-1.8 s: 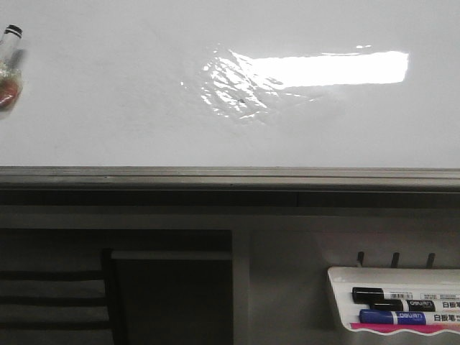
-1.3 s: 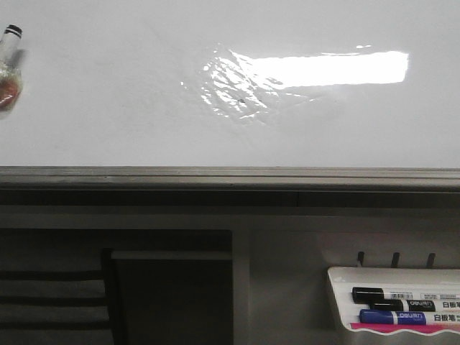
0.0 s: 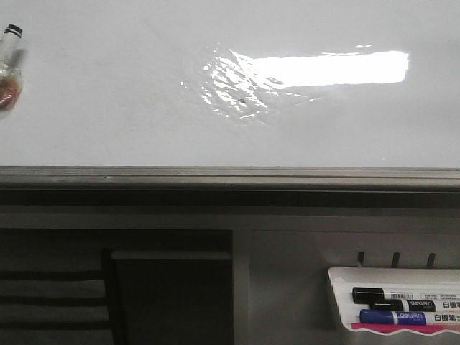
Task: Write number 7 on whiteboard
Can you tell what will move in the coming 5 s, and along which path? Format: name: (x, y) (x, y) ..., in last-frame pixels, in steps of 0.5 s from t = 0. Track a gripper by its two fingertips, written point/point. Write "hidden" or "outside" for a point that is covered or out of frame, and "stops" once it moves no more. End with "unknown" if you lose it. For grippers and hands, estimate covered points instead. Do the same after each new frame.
black marker with taped red magnet: (5, 76) (5, 76) (5, 76) (5, 76) (5, 76) (5, 76) (4, 76) (8, 78) (5, 74) (38, 51) (83, 35)
left gripper: outside outside outside outside outside outside (15, 124)/(0, 111) (9, 117)/(0, 106) (1, 110)/(0, 100) (17, 100)/(11, 69) (50, 94)/(41, 45)

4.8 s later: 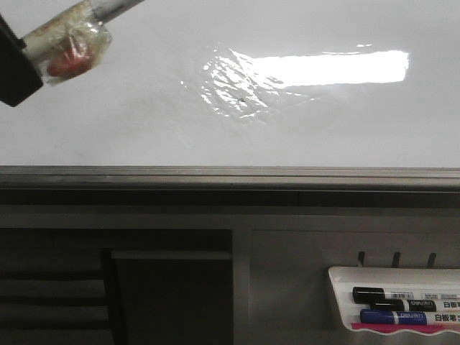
black marker with taped red magnet: (63, 34) (112, 35) (161, 36) (210, 37) (211, 37) (236, 30) (432, 43) (372, 56) (311, 69) (298, 75) (319, 76)
left gripper: (30, 93)/(20, 46) (80, 95)/(72, 43) (129, 97)/(125, 40) (178, 98)/(177, 37) (178, 99)/(177, 39) (173, 60)/(178, 13) outside outside outside outside outside
right gripper: outside outside outside (260, 36)/(243, 1) (262, 35)/(246, 1) (282, 29)/(263, 0) (456, 30)/(455, 14) (388, 49)/(386, 33) (318, 68)/(316, 53) (304, 76)/(301, 61) (326, 76)/(322, 61)

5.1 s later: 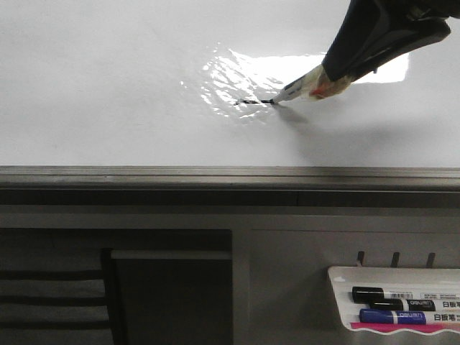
black marker with taped red magnet: (323, 76) (303, 134) (306, 102) (310, 70) (297, 60) (281, 56) (265, 52) (121, 53) (3, 72) (2, 75) (2, 76)
left gripper: outside outside outside (272, 158)/(257, 97) (259, 147)/(247, 91) (243, 133)/(233, 85) (227, 119)/(220, 78) outside outside outside outside
right gripper: (331, 76)/(327, 61) (310, 132)/(306, 116) (330, 99)/(320, 72) (350, 66)/(334, 28) outside outside outside outside outside outside outside

